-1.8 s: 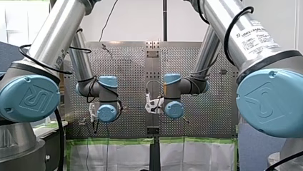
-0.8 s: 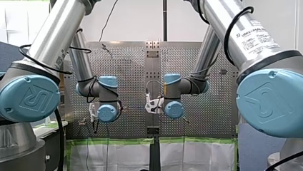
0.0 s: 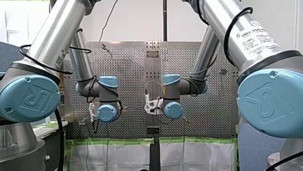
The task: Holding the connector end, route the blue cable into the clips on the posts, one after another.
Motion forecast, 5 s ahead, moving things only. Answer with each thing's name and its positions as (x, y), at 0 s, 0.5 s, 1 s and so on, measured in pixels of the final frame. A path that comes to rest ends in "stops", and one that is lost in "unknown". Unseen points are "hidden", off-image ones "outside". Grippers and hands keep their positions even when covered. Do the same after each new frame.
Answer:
blue cable: (107, 136) (106, 137) (105, 137) (105, 136) (106, 132) (106, 125) (106, 118) (102, 112) (98, 108) (97, 105) (93, 103)
robot's left gripper: (119, 104) (119, 104) (119, 106) (118, 109) (119, 104) (117, 93) (118, 75) (112, 57) (107, 49) (102, 49) (98, 49)
robot's right gripper: (161, 102) (162, 121) (162, 124) (162, 124) (162, 112) (153, 89) (150, 67) (147, 46) (144, 54) (139, 43) (139, 41)

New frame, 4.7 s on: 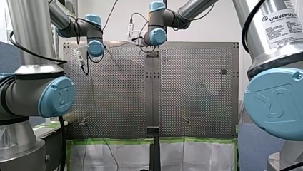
blue cable: (96, 104) (92, 102) (87, 98) (86, 98) (87, 98) (87, 99) (87, 100) (85, 99) (84, 98) stops
robot's left gripper: (99, 49) (97, 48) (96, 41) (95, 42) (95, 46) (94, 44) (94, 48) (92, 48) (93, 49) (94, 47) (92, 52)
robot's right gripper: (139, 41) (139, 41) (138, 39) (134, 42) (131, 41) (129, 43) (131, 45) (134, 45) (136, 47) (138, 49) (139, 50)

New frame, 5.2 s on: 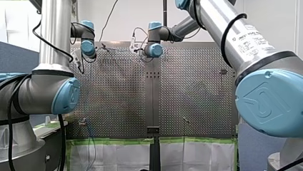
blue cable: (87, 96) (93, 97) (98, 98) (98, 97) (98, 97) (98, 97) (98, 97) (98, 97) (97, 98) (98, 98) (100, 98)
robot's left gripper: (94, 54) (92, 58) (98, 53) (100, 48) (100, 46) (100, 44) (102, 43) (102, 44) (106, 44) (113, 44) (115, 43)
robot's right gripper: (139, 50) (141, 50) (144, 50) (145, 50) (146, 51) (146, 51) (145, 51) (146, 52) (146, 53) (146, 57) (146, 48)

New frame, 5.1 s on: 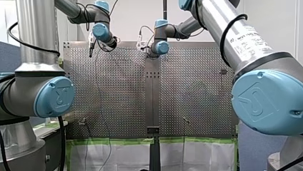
blue cable: (100, 98) (101, 100) (101, 100) (100, 100) (99, 100) (99, 100) (98, 98) (94, 94) (91, 90) (91, 87) (91, 87)
robot's left gripper: (116, 43) (118, 44) (118, 48) (116, 49) (115, 49) (115, 48) (118, 48) (122, 56) (127, 65) (131, 74) (140, 84)
robot's right gripper: (145, 48) (142, 48) (141, 47) (141, 47) (140, 48) (140, 48) (142, 52) (146, 62) (150, 74) (157, 83) (161, 92)

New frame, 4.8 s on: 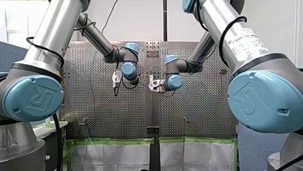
blue cable: (92, 87) (89, 86) (89, 84) (91, 81) (93, 80) (99, 81) (106, 82) (113, 82) (115, 82) (116, 83) (118, 83)
robot's left gripper: (137, 80) (141, 88) (145, 100) (150, 109) (154, 109) (159, 119) (167, 129) (174, 124) (177, 125) (180, 127) (181, 125)
robot's right gripper: (160, 89) (164, 97) (167, 106) (172, 116) (176, 120) (181, 125) (190, 128) (198, 127) (199, 125) (203, 131) (203, 129)

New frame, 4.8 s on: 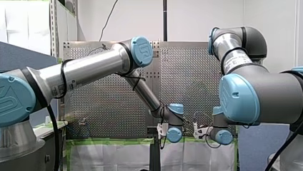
blue cable: (117, 83) (119, 83) (122, 83) (124, 83) stops
robot's right gripper: (203, 130) (204, 131) (206, 125) (208, 123) (209, 125) (210, 126) (210, 124) stops

